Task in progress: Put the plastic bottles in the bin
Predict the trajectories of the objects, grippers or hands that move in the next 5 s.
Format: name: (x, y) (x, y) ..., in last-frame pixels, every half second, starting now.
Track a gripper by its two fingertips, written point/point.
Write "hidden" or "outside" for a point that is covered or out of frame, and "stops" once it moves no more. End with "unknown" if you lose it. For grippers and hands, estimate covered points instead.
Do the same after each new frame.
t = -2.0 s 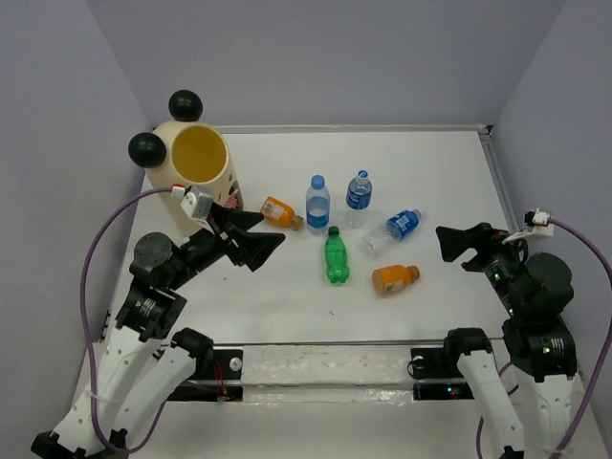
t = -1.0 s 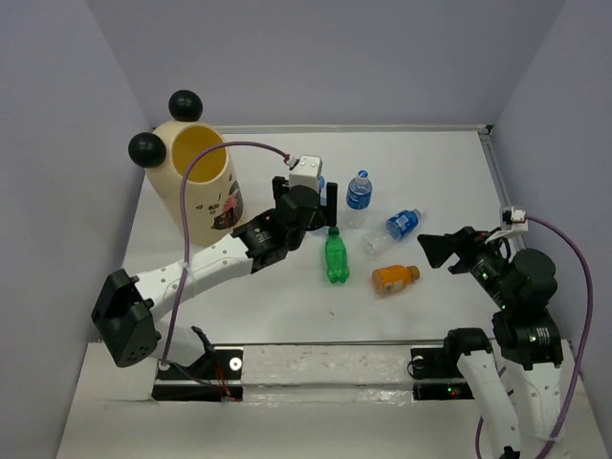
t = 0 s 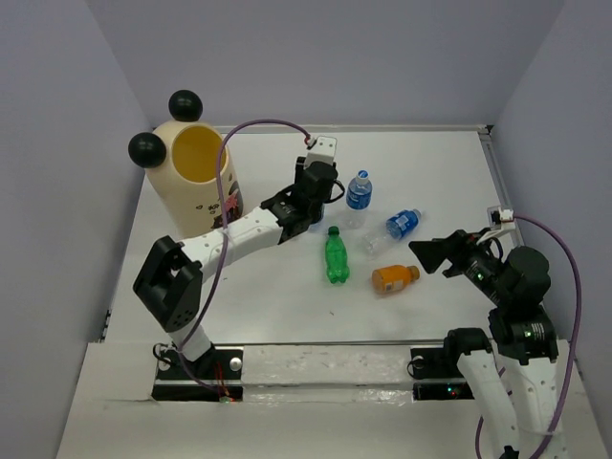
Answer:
clear bottle with light blue cap: (317, 201) (252, 157) (210, 139) hidden hidden hidden hidden hidden hidden hidden hidden
clear bottle with blue label: (358, 199) (358, 199) (358, 199) (358, 199) (358, 199) (358, 199) (359, 199) (280, 138) (212, 139) hidden (204, 172)
robot's left gripper: (308, 177)/(322, 180) (250, 127)/(268, 125) (171, 126)/(189, 120) (177, 146)/(218, 137) (196, 148)/(237, 145) (239, 214)/(268, 235) (240, 227)/(267, 247) (195, 202)/(226, 216) (179, 210)/(210, 217) (179, 217)/(208, 221) (201, 220)/(231, 216)
robot's right gripper: (410, 242)/(430, 239) (410, 245)/(429, 241) (408, 247)/(426, 242) (402, 234)/(420, 234) (356, 222)/(382, 216) (348, 185)/(381, 179) (356, 169)/(367, 167) (284, 110)/(297, 105) (206, 113)/(219, 104) (187, 154)/(206, 140) (229, 152)/(257, 134)

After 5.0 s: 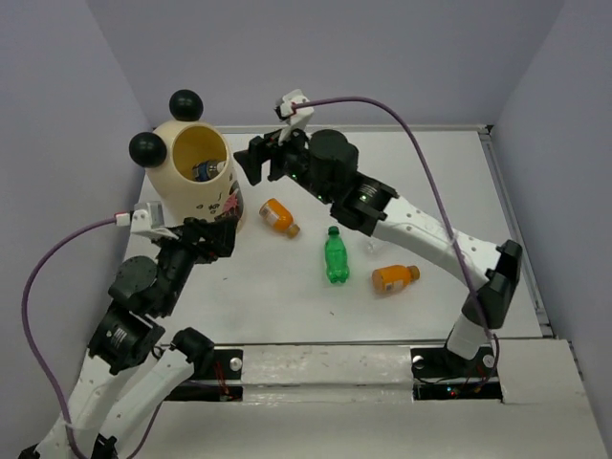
orange juice bottle: (279, 217) (277, 219) hidden (277, 219) hidden (258, 185) (196, 128) (188, 136) (194, 144) hidden hidden
robot's left gripper: (207, 219)/(237, 216) (261, 232)/(291, 225) (266, 227)/(293, 213) (259, 218)/(284, 204) (265, 215)/(283, 206) (268, 153)/(293, 146) (184, 131)/(212, 122) (172, 135)/(199, 127) (179, 142)/(204, 136) (182, 148)/(214, 141) (174, 141)/(211, 130)
robot's right gripper: (236, 153)/(264, 136) (315, 251)/(339, 234) (328, 267)/(352, 249) (327, 277)/(349, 259) (329, 275)/(350, 259) (331, 269)/(354, 255) (330, 268)/(352, 255) stops

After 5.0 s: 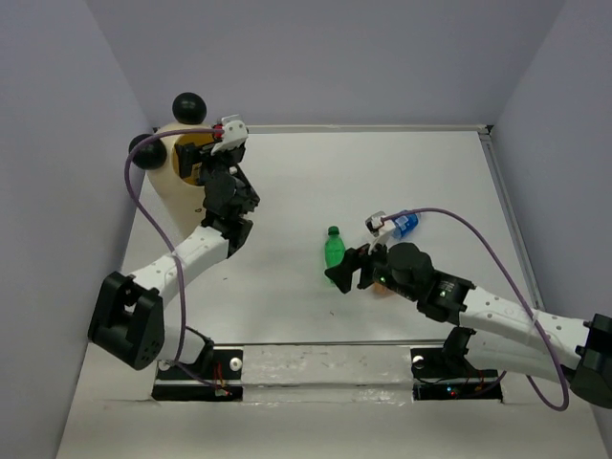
green bottle: (336, 255) (336, 255) (334, 254) (316, 236) (256, 184) (206, 151) (196, 144) (202, 151) (204, 158) (207, 168) (218, 174)
robot's left gripper: (175, 143)/(211, 133) (172, 121)/(216, 110) (191, 201)/(223, 207) (193, 236)/(222, 240) (153, 251)/(178, 238) (148, 255)/(172, 239) (150, 255)/(174, 239) stops
robot's right gripper: (326, 269)/(348, 257) (325, 253)/(354, 246) (326, 252)/(352, 247) (320, 243)/(339, 238) (236, 158)/(257, 150) (187, 148)/(205, 136) (187, 145)/(206, 133) (196, 169)/(218, 155) (195, 174)/(220, 157) (203, 182)/(221, 168) (221, 188)/(241, 174)

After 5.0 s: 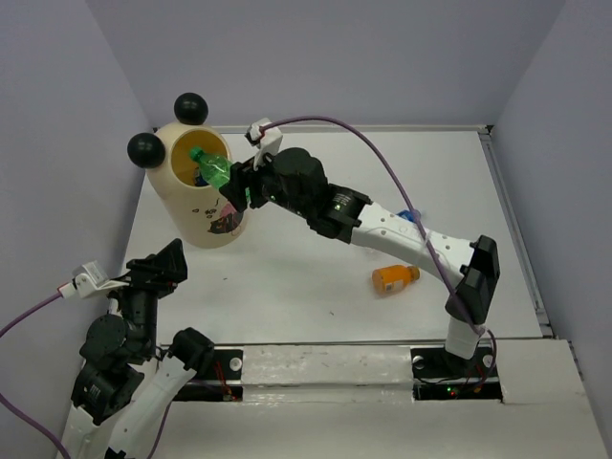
green bottle: (219, 174) (215, 173) (211, 168) (204, 174) hidden hidden hidden hidden hidden hidden hidden
clear bottle with blue label: (392, 231) (392, 231) (392, 231) (392, 231) (392, 231) (392, 231) (385, 224) (359, 195) (284, 158) (222, 141) (202, 152)
robot's right gripper: (221, 188)/(241, 175) (215, 184)/(236, 173) (207, 173)/(227, 168) (187, 156)/(213, 158) (319, 170)/(323, 171) (402, 212)/(430, 229) (394, 214)/(417, 230) (381, 193)/(397, 207) (260, 110)/(284, 108) (197, 127)/(223, 117) (182, 138)/(208, 129)

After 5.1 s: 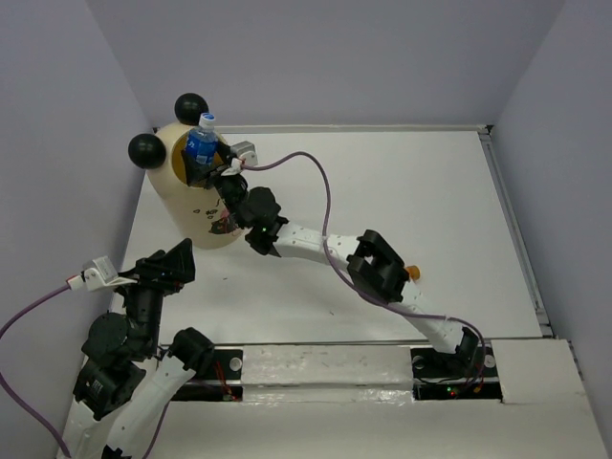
clear bottle with blue label: (200, 156) (207, 169) (208, 167) (208, 167) (208, 167) (208, 167) (208, 167) (205, 167) (186, 163) (186, 161) (183, 166)
orange juice bottle: (395, 278) (395, 278) (395, 278) (395, 278) hidden hidden hidden (237, 150) (207, 150) (201, 152) (194, 150)
robot's left gripper: (162, 249)/(188, 238) (162, 249)/(188, 238) (211, 231)/(239, 232) (338, 261)/(361, 279) (396, 271)/(412, 302) (395, 268)/(403, 285) (349, 230)/(362, 241) (219, 161)/(240, 160) (192, 158)/(214, 156) (192, 161)/(213, 158) (182, 151)/(205, 149)
robot's right gripper: (181, 149)/(210, 139) (186, 144)/(221, 130) (302, 189)/(302, 189) (414, 199)/(440, 207) (456, 208)/(482, 216) (453, 217)/(477, 222) (444, 222)/(468, 226) (407, 228)/(429, 227) (397, 230)/(419, 226) (395, 231)/(416, 228) (391, 235)/(411, 231)

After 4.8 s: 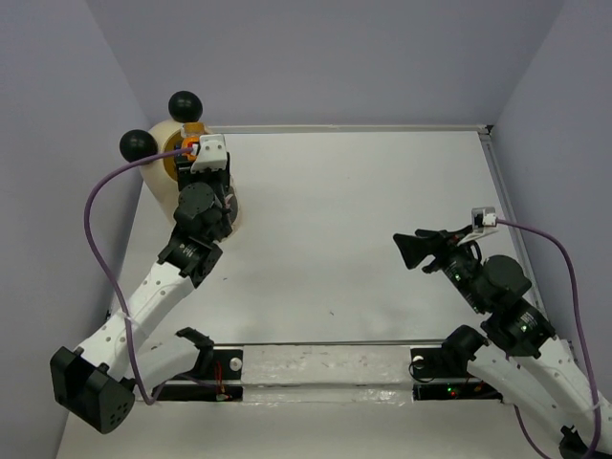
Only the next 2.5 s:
clear bottle with blue label: (185, 166) (181, 165) (176, 168) (173, 174) hidden (171, 178)
orange juice bottle: (195, 149) (191, 152) hidden hidden hidden (196, 180)
robot's left gripper: (185, 156)/(208, 154) (181, 159)/(202, 156) (171, 172)/(207, 163) (164, 156)/(201, 145) (161, 138)/(204, 131) (213, 190)/(245, 205)
robot's right gripper: (393, 234)/(414, 230) (387, 238)/(406, 233) (387, 243)/(406, 237) (384, 244)/(403, 237) (395, 236)/(420, 226) (477, 229)/(503, 220)

